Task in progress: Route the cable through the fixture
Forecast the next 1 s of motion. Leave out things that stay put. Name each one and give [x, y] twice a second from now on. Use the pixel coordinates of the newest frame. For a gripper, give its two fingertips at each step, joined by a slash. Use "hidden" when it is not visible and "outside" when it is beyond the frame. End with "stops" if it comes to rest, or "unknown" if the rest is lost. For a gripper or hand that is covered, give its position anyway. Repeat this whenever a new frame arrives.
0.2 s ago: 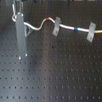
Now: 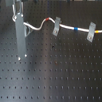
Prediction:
robot gripper: [19, 23]/[20, 22] [18, 27]/[19, 25] [18, 29]/[19, 27]

